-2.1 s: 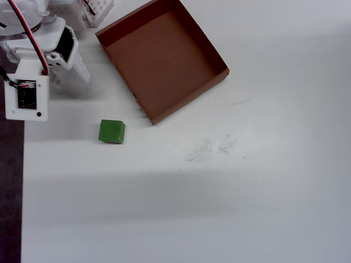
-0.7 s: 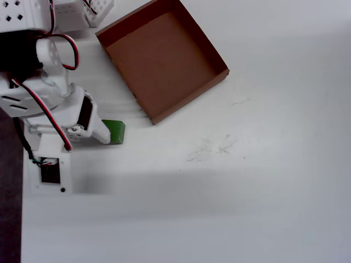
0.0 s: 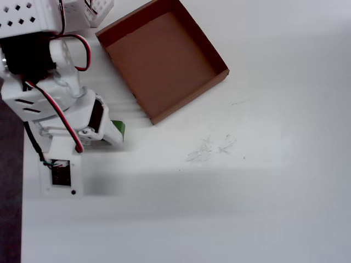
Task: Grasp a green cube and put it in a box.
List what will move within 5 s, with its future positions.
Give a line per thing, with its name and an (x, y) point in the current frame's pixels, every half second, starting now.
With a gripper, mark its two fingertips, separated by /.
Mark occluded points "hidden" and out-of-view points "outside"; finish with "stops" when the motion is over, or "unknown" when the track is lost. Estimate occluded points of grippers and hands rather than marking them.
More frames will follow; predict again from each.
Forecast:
green cube: (112, 131) (112, 131) (112, 131) (112, 131) (113, 131) (113, 133) (108, 131) (137, 76) (134, 56) (138, 47) (141, 47)
white gripper: (121, 146)/(88, 144) (126, 133)/(93, 134) (129, 135)/(97, 135) (131, 141)/(99, 139) (131, 137)/(100, 135) (127, 136)/(101, 135) (121, 135)/(95, 131) (152, 73)/(124, 80) (146, 51)/(122, 63) (149, 40)/(127, 55) (150, 39)/(132, 57)

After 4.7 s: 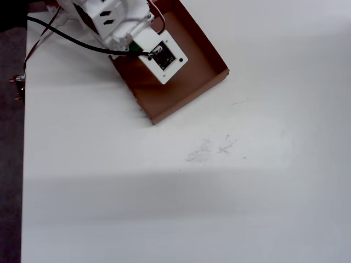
green cube: (140, 45) (142, 49) (149, 55) (146, 56) (143, 57) stops
white gripper: (149, 37)/(131, 54) (151, 40)/(133, 58) (157, 46)/(140, 64) (157, 46)/(137, 66) (157, 46)/(134, 68) (134, 65)/(109, 79) (102, 89)/(75, 91) (94, 88)/(69, 86) (87, 87)/(63, 81) (81, 87)/(58, 77) (81, 87)/(58, 77)

